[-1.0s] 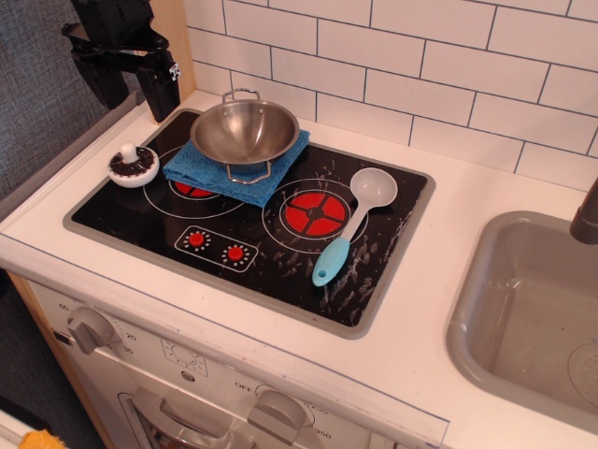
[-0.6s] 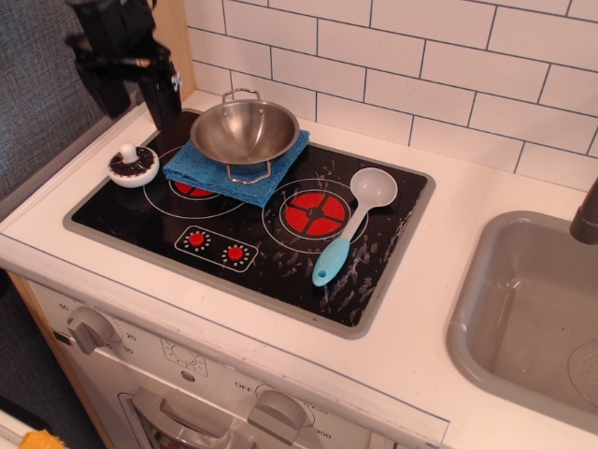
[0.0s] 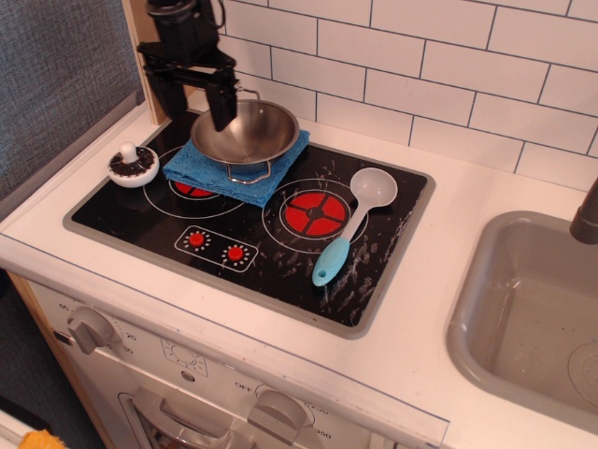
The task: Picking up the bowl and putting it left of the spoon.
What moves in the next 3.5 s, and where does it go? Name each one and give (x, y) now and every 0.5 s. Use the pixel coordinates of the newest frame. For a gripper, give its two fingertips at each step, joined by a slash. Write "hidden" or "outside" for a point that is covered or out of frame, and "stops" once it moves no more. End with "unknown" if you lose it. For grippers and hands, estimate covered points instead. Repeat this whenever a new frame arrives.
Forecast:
steel bowl with two handles: (245, 134) (246, 135) (251, 133) (248, 161) (256, 196) (275, 230) stops
black robot gripper: (177, 119)/(221, 130) (193, 130)/(210, 137) (201, 123)/(210, 128) (197, 141)/(206, 147) (205, 169)/(214, 175) (223, 198)/(235, 206) (211, 184)/(235, 196) (187, 138)/(234, 160)

